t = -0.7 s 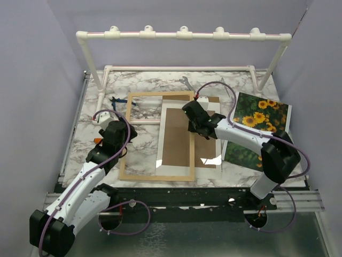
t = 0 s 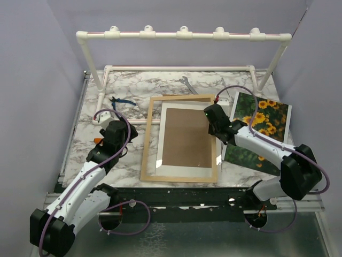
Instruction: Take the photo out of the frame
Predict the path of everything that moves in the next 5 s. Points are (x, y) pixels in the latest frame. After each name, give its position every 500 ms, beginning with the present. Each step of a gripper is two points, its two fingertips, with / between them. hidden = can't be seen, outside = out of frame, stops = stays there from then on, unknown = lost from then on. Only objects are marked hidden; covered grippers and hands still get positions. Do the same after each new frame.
light wooden picture frame: (181, 138) (187, 134) (190, 134) (190, 134) (189, 134) (189, 134) (184, 132) stops
white mat board: (190, 137) (190, 137) (190, 137) (190, 137) (190, 137) (190, 137) (186, 135) (183, 134) stops
brown backing board: (190, 133) (190, 133) (190, 133) (190, 133) (190, 133) (190, 133) (186, 132) (183, 131) stops
robot's left gripper: (122, 134)/(133, 127) (124, 133)/(135, 127) (132, 135)/(144, 129) (146, 137)/(156, 132) (151, 138)/(158, 135) (154, 138)/(157, 136) (149, 135)/(152, 134) (147, 135)/(149, 134) (150, 136)/(152, 135) (141, 138)/(151, 133) (131, 130)/(146, 124)
robot's right gripper: (213, 127)/(216, 127) (222, 125)/(225, 125) (218, 123)/(229, 124) (217, 123)/(229, 126) (211, 126)/(225, 130) (209, 127)/(219, 130) (205, 124)/(213, 128) (198, 121)/(211, 126) (201, 120)/(216, 124) (202, 119)/(217, 124) (217, 111)/(234, 114)

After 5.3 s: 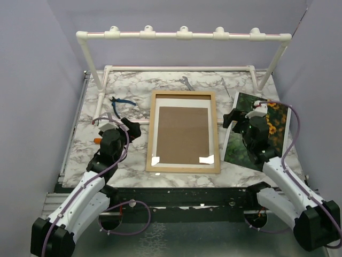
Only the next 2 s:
robot's left gripper: (123, 130)/(138, 123) (116, 128)/(132, 122) (103, 127)/(120, 121) (102, 125)/(118, 120) (107, 122)/(124, 118)
robot's right gripper: (225, 115)/(243, 118) (234, 118)/(251, 120) (241, 121)/(258, 125) (241, 116)/(258, 120) (241, 116)/(258, 120)

